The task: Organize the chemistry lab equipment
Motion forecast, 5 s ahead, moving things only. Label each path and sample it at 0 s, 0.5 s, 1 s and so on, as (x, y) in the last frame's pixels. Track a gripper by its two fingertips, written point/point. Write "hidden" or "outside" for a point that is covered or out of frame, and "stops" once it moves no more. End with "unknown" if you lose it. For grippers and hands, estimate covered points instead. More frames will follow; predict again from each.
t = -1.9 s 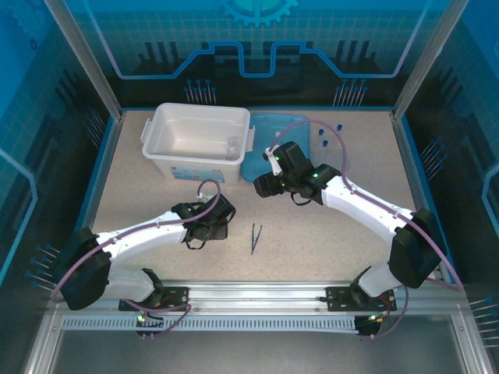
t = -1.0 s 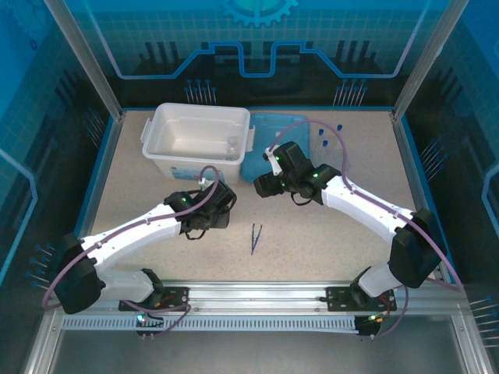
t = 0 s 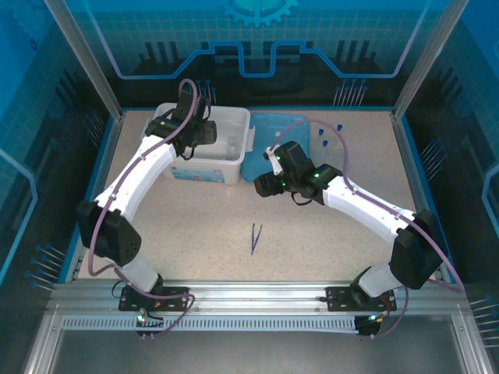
robot's left gripper: (195, 132)/(209, 132) (197, 136)/(209, 135) (199, 139)/(211, 138) (201, 143)/(212, 142) (202, 145)/(213, 144) (202, 149)/(215, 148) (201, 150)/(216, 148) (200, 150)/(217, 148) (198, 149)/(219, 147) (195, 142)/(217, 140) (192, 136)/(216, 135)

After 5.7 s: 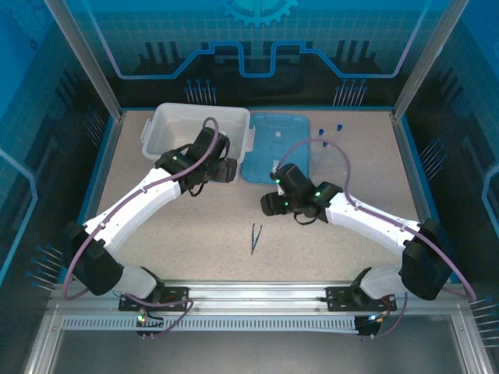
dark tweezers: (255, 238) (255, 238) (255, 238) (255, 238) (256, 237) (257, 237) (255, 236) (254, 235) (231, 190) (216, 153) (209, 144)
robot's left gripper: (206, 162)/(229, 167) (196, 178)/(220, 182) (190, 183)/(213, 184) (191, 182)/(214, 183) (191, 182)/(214, 183) (191, 182)/(215, 183) (191, 182)/(214, 183) (188, 182)/(212, 182) (172, 177)/(196, 173) (164, 188)/(186, 180) (166, 204)/(188, 196)
robot's right gripper: (266, 204)/(282, 200) (254, 236)/(268, 232) (250, 240)/(263, 237) (249, 240)/(260, 237) (253, 239)/(260, 237) (253, 239)/(260, 236) (253, 239)/(259, 236) (253, 235)/(257, 233) (235, 196)/(238, 194) (211, 151)/(214, 148) (204, 143)/(206, 140)

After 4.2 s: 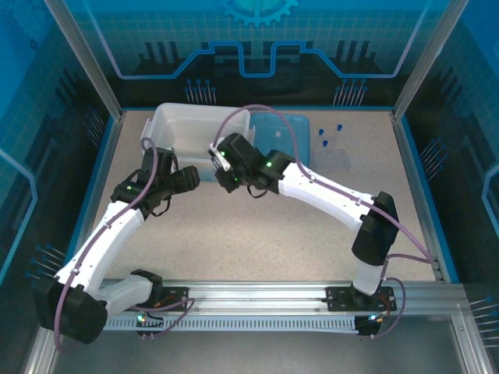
dark tweezers: (221, 171) (212, 140) (207, 146) (208, 153) (210, 159) (210, 161) hidden hidden (207, 169) hidden hidden
robot's left gripper: (169, 180)/(192, 175) (166, 195)/(188, 188) (166, 207)/(188, 199) (167, 212)/(188, 204) (167, 212)/(188, 204) (168, 213)/(189, 204) (169, 210)/(190, 202) (168, 201)/(190, 193) (165, 196)/(187, 188) stops
robot's right gripper: (222, 176)/(226, 173) (210, 144)/(213, 141) (202, 148)/(204, 145) (204, 157)/(206, 154) (209, 162)/(210, 159) (210, 166)/(212, 160) (209, 164)/(214, 152) (204, 159)/(209, 144) (201, 166)/(206, 152) (201, 158)/(207, 144) (201, 165)/(207, 152)

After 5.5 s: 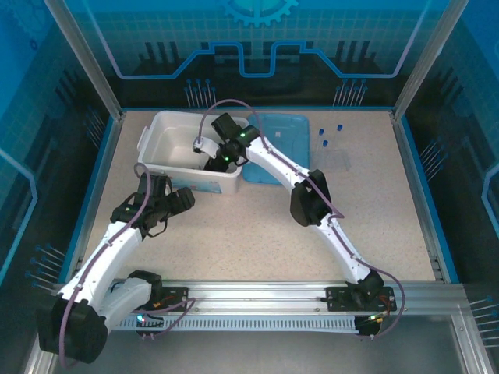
dark tweezers: (212, 171) (211, 185) stops
white plastic storage bin: (195, 151) (196, 165) stops
robot's left gripper: (166, 205)/(188, 197) (167, 204)/(188, 196) (167, 205)/(188, 197) (168, 198)/(191, 192) (163, 178)/(188, 172) (161, 170)/(186, 163) (166, 169)/(189, 162) (169, 172)/(192, 164) stops
robot's right gripper: (204, 176)/(209, 164) (207, 191)/(211, 179) (201, 179)/(207, 164) (222, 131)/(240, 124) (262, 144)/(279, 148) (271, 157)/(284, 167) (265, 174)/(273, 187) (263, 175)/(269, 190) (264, 169)/(269, 184) (271, 167)/(275, 182) (269, 160)/(272, 176)

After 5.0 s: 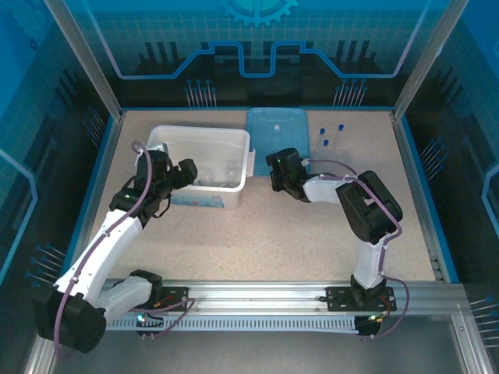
blue plastic lid: (278, 142) (278, 141) (278, 139) (278, 137) (279, 132) (279, 127) (281, 120) (283, 113) (290, 101) (292, 81) (244, 64)
robot's left gripper: (167, 173)/(189, 165) (166, 173)/(188, 165) (165, 174)/(188, 165) (165, 174)/(188, 166) (165, 174)/(188, 166) (165, 174)/(188, 166) (164, 174)/(187, 166) (164, 174)/(187, 166) (163, 174)/(186, 166) (163, 165)/(187, 157) (166, 157)/(194, 149)
robot's right gripper: (269, 160)/(272, 176) (265, 164)/(269, 180) (267, 162)/(270, 178) (271, 155)/(273, 171) (272, 152)/(275, 165) (273, 140)/(274, 151) (275, 143)/(275, 148) (276, 143)/(276, 146) (288, 134)/(289, 137) (301, 122)/(303, 123) (268, 118)/(271, 117)

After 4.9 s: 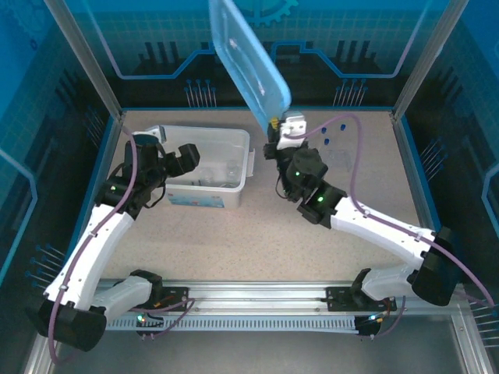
blue plastic lid: (249, 61) (225, 77) (219, 90) (221, 107) (214, 123) (209, 130) (208, 131) (206, 129) (203, 122) (197, 111) (191, 109)
robot's left gripper: (164, 159)/(192, 151) (170, 155)/(197, 148) (164, 161)/(181, 143) (174, 144)/(178, 124) (175, 134)/(178, 115) (179, 136)/(181, 126) (180, 131)/(181, 126) (178, 127)/(178, 123) (176, 119)/(175, 115) (171, 112)/(170, 108) (166, 113)/(165, 109)
robot's right gripper: (277, 118)/(280, 117) (245, 127)/(248, 125) (256, 125)/(258, 124) (255, 137)/(257, 136) (244, 148)/(245, 147) (239, 152)/(240, 151) (238, 152)/(239, 151) (232, 158)/(240, 149) (228, 168)/(238, 158) (228, 169)/(248, 154) (240, 162)/(255, 162)

